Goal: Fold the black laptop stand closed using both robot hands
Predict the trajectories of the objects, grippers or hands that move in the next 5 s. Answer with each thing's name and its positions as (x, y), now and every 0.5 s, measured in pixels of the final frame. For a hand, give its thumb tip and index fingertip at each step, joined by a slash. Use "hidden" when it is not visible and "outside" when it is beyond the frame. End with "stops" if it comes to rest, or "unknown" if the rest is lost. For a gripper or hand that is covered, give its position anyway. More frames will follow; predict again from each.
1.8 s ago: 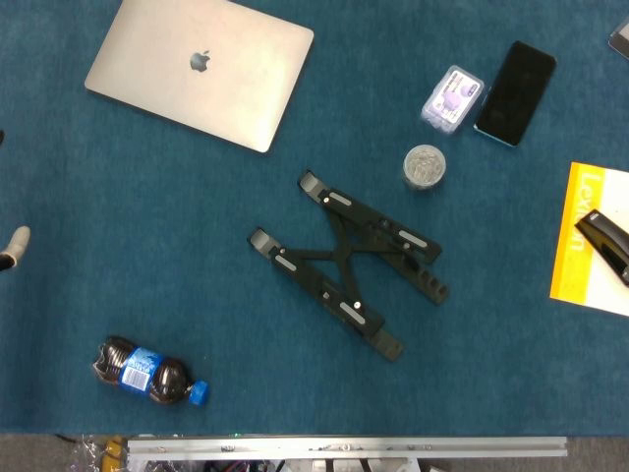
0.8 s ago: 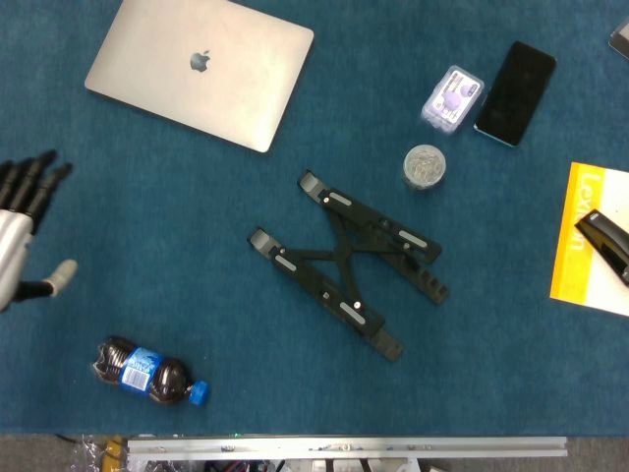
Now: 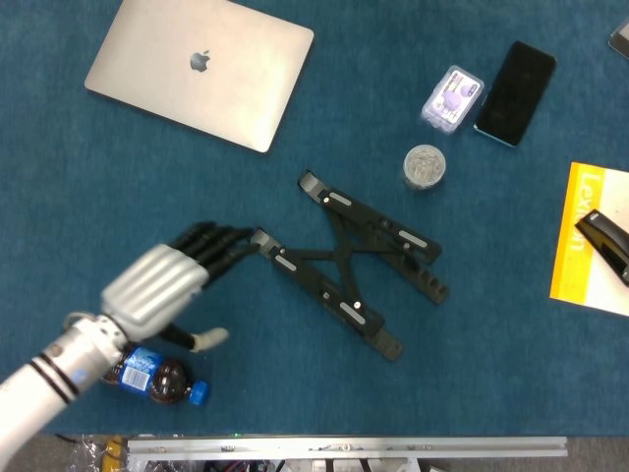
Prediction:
black folding laptop stand: (350, 260) (350, 260) (350, 260) (350, 260) (349, 249) (346, 233) (339, 217) (333, 210) (329, 207) stops
left robot hand: (226, 333)/(259, 247) (286, 343)/(320, 257) (318, 335)/(339, 251) (338, 321)/(350, 235) (340, 302)/(342, 215) (332, 275)/(329, 186) (308, 234)/(302, 141) (293, 203)/(283, 111) (289, 189)/(281, 102) (280, 193)/(284, 108) (272, 199)/(284, 115)

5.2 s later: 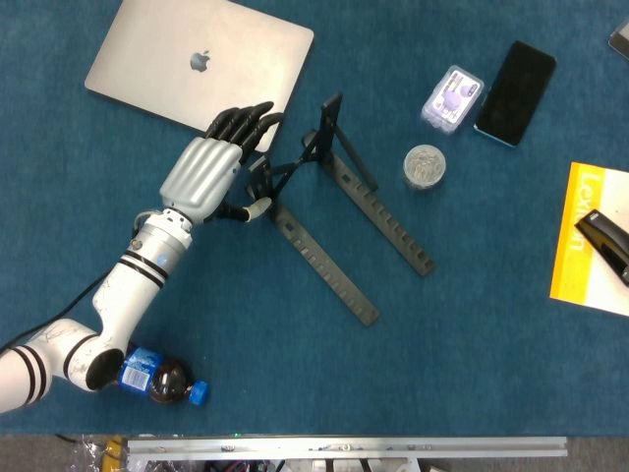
left robot hand: (270, 201)/(284, 116) (253, 196)/(266, 109) (240, 191)/(252, 104) (235, 186)/(246, 98) (233, 184)/(244, 96) (230, 184)/(241, 95) (225, 184)/(235, 95) (219, 185)/(228, 95) (215, 187)/(223, 98) (213, 193)/(223, 104) (221, 213)/(236, 125)
right robot hand: outside (560, 190)/(563, 85) (520, 203)/(513, 96) (454, 217)/(439, 120) (399, 211)/(379, 144) (363, 206)/(341, 155) (351, 196)/(332, 149) (348, 196)/(327, 150) (338, 190)/(317, 144) (350, 186)/(327, 138) (399, 161)/(378, 100)

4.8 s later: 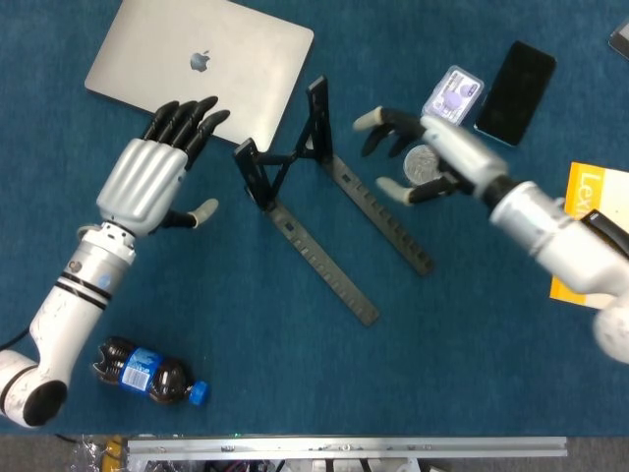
black folding laptop stand: (320, 199) (324, 203) (328, 208) (335, 217) (340, 224) (343, 230) (343, 230) (343, 230) (343, 230) (341, 231) (335, 232)
left robot hand: (216, 202)/(229, 113) (229, 230)/(246, 144) (234, 255)/(262, 172) (236, 277)/(271, 198) (230, 265)/(271, 192) (225, 251)/(274, 184) (230, 247)/(281, 184) (238, 244)/(288, 181) (246, 245)/(292, 179) (255, 247)/(297, 180) (262, 249)/(302, 181)
right robot hand: (378, 181)/(355, 126) (429, 130)/(412, 61) (458, 104)/(446, 30) (460, 115)/(448, 43) (449, 173)/(425, 97) (440, 225)/(400, 147) (455, 237)/(394, 175) (464, 244)/(392, 199) (444, 252)/(372, 215) (430, 258)/(357, 221) (415, 264)/(340, 227)

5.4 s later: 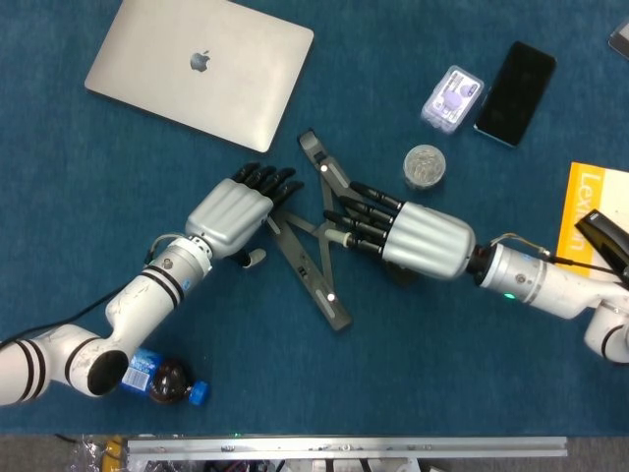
black folding laptop stand: (325, 233) (316, 233) (309, 233) (302, 231) (297, 231) stops
left robot hand: (264, 253)/(304, 184) (268, 255)/(306, 187) (273, 258)/(313, 191) (276, 264)/(314, 198) (280, 270)/(317, 201) (276, 270)/(313, 199) (260, 248)/(302, 181) (247, 226)/(293, 165) (231, 222)/(275, 159) (224, 224)/(265, 158) (242, 235)/(283, 170)
right robot hand: (403, 269)/(326, 233) (391, 272)/(314, 239) (379, 274)/(303, 245) (370, 275)/(293, 250) (362, 277)/(284, 252) (361, 274)/(282, 248) (366, 269)/(285, 241) (370, 268)/(289, 239) (371, 268)/(291, 240) (365, 269)/(287, 241) (351, 268)/(275, 241)

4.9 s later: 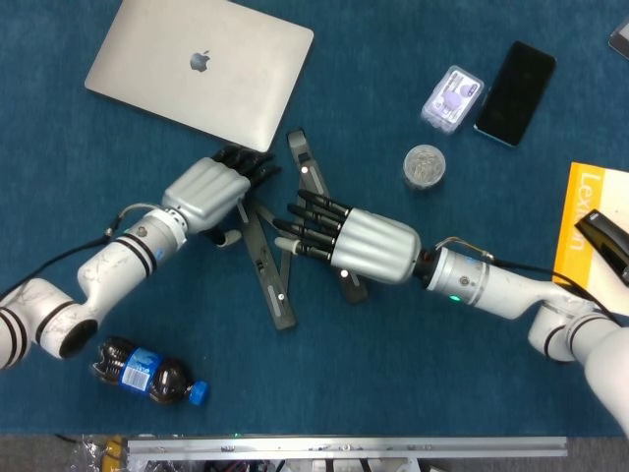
left robot hand: (240, 234)/(281, 169) (258, 240)/(299, 176) (265, 245)/(308, 178) (214, 209)/(253, 135) (180, 198)/(212, 117) (167, 194)/(192, 109) (166, 195)/(190, 110) (162, 194)/(186, 110) (163, 195)/(187, 111) (156, 187)/(178, 102) (114, 159)/(125, 68)
right robot hand: (352, 268)/(275, 241) (347, 268)/(270, 241) (340, 268)/(262, 238) (345, 266)/(266, 233) (341, 265)/(248, 242) (343, 264)/(250, 257) (344, 268)/(254, 264) (336, 272)/(244, 265) (325, 274)/(241, 261) (334, 256)/(248, 232) (415, 191)/(356, 132)

